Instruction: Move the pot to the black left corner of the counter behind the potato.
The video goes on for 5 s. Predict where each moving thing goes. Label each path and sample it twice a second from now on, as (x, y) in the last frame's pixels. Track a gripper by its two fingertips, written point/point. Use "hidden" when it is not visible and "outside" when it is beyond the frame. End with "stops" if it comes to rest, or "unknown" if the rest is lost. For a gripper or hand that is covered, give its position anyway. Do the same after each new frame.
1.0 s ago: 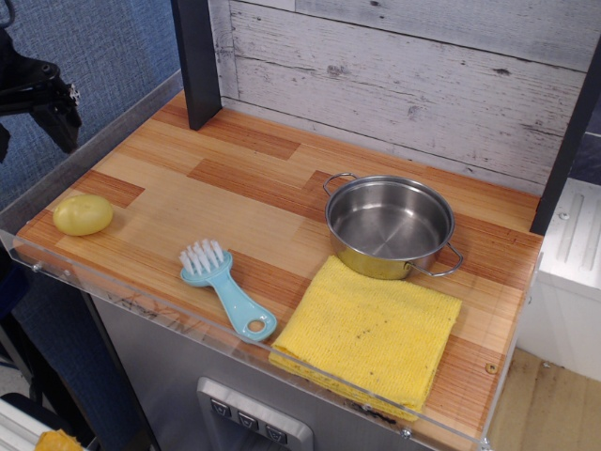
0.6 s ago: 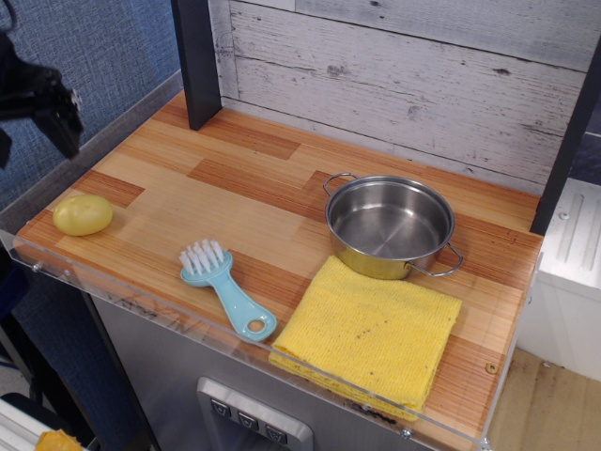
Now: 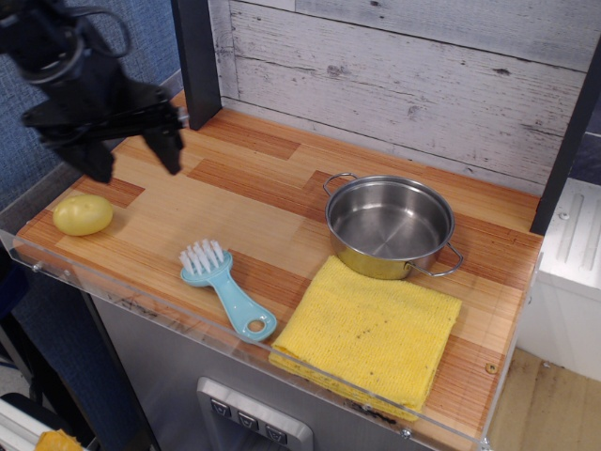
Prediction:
small steel pot: (391, 226) (391, 226) (391, 226) (390, 227) (390, 227) (389, 210) (387, 195) (306, 135) (225, 75) (175, 90) (165, 132)
black robot gripper: (105, 182)/(176, 173) (186, 195)/(255, 181) (269, 240)/(339, 225) (301, 251)/(362, 237) (324, 236)/(352, 231) (328, 231)/(343, 224) (319, 213)/(336, 208) (240, 157)/(257, 151) (161, 101)/(178, 95) (116, 112)/(133, 105) (109, 148)/(125, 142)

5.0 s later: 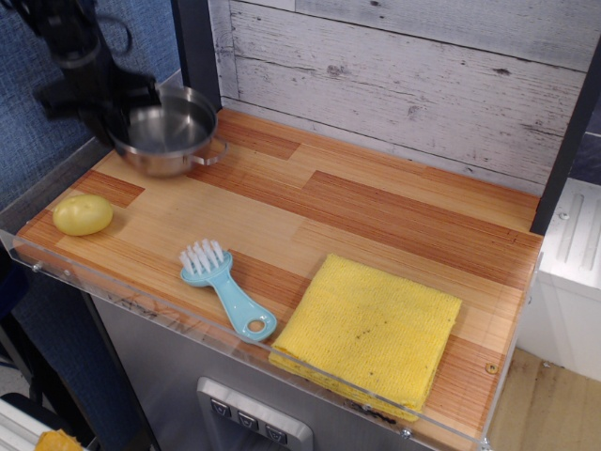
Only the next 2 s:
small steel pot: (165, 132) (168, 143) stops
black robot gripper: (109, 148)/(125, 142) (117, 163)/(131, 158) (113, 165)/(136, 159) (99, 162)/(145, 155) (90, 160)/(150, 152)

